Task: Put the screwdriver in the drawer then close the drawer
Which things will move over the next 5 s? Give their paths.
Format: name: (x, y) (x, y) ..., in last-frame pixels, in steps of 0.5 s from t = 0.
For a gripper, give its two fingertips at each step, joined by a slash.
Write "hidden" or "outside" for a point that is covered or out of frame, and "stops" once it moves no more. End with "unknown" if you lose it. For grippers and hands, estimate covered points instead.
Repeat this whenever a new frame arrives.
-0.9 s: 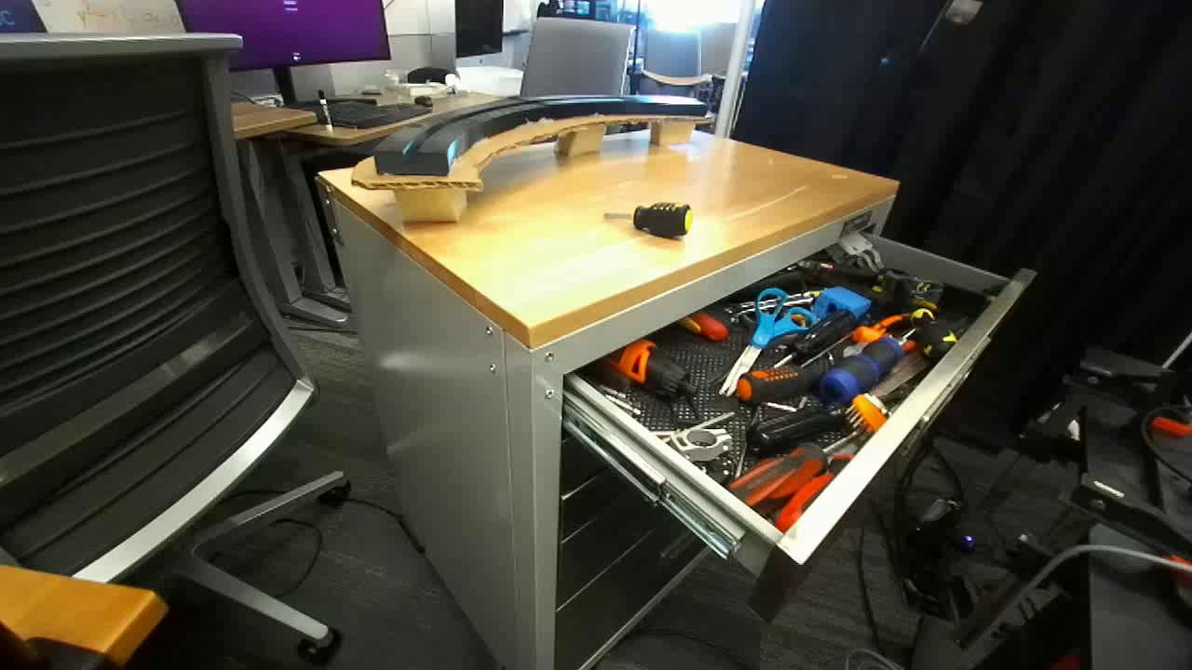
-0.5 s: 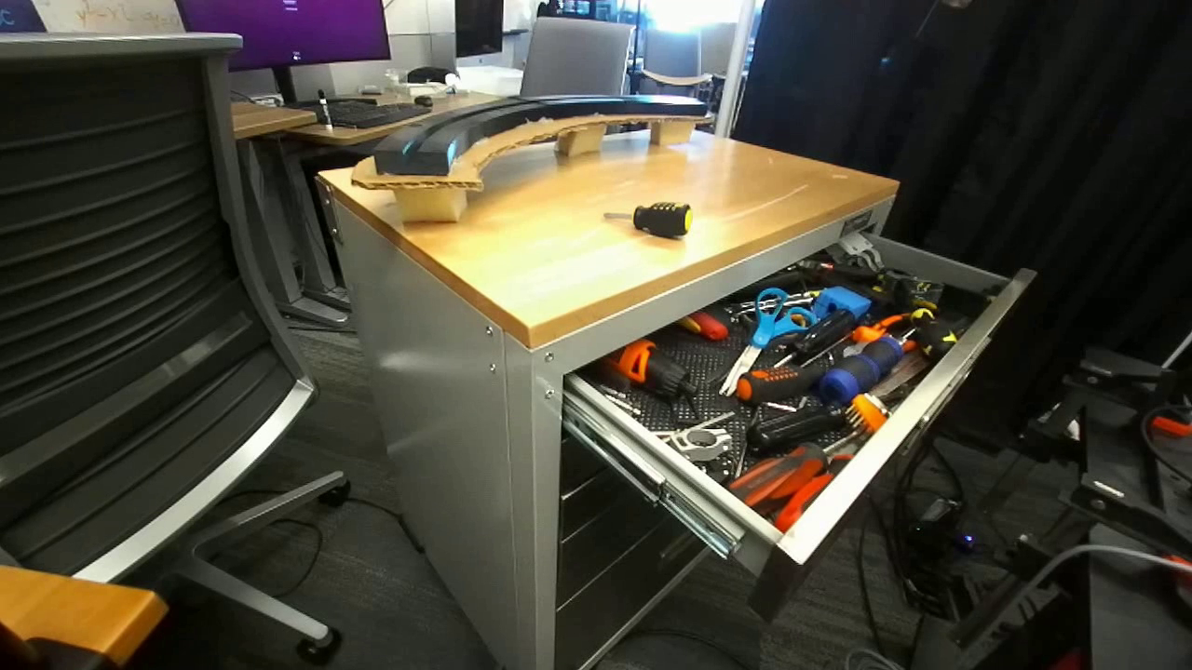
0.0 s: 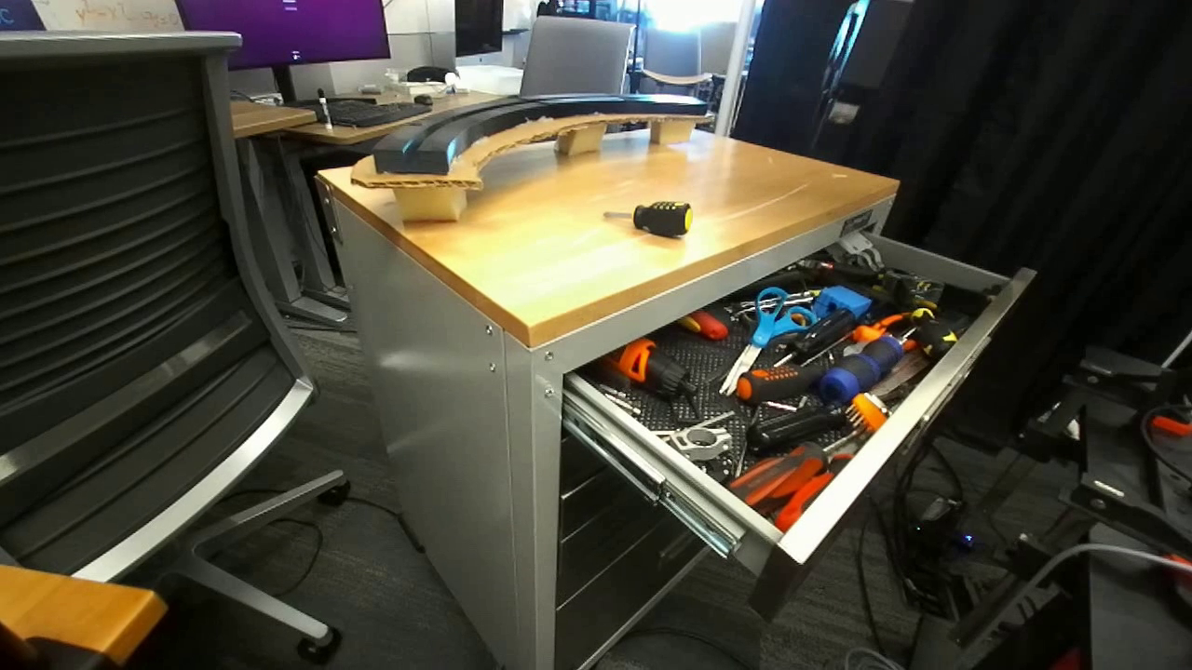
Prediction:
stubby black and yellow screwdriver: (656, 220) (656, 221) (657, 222) (673, 246) (720, 315) (747, 355) (752, 362) (756, 368) (754, 368) (753, 367) hidden
metal tool drawer with black front: (801, 395) (801, 395) (801, 395) (801, 395) (801, 395) (804, 397) (811, 401) (817, 406) (816, 405) (814, 404) (755, 384)
gripper: (814, 141)/(820, 158) (684, 201)/(677, 222) (670, 225)/(659, 243) (683, 238)/(684, 249) (732, 280)/(750, 291) (754, 268)/(789, 291) (827, 332)/(865, 367) (947, 394)/(964, 442) (1050, 405)/(1027, 456) (974, 435)/(965, 454) (863, 381)/(863, 383)

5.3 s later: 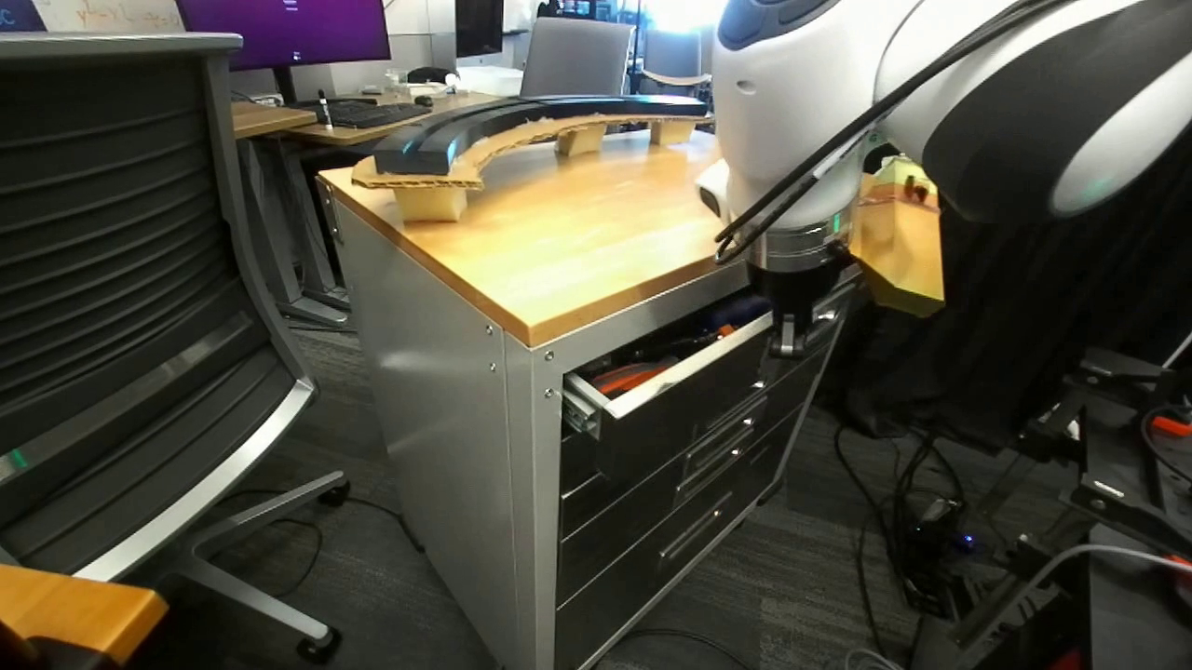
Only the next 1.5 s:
gripper: (790, 344)/(789, 348) (740, 319)/(740, 323) (727, 289)/(723, 309) (746, 149)/(735, 215)

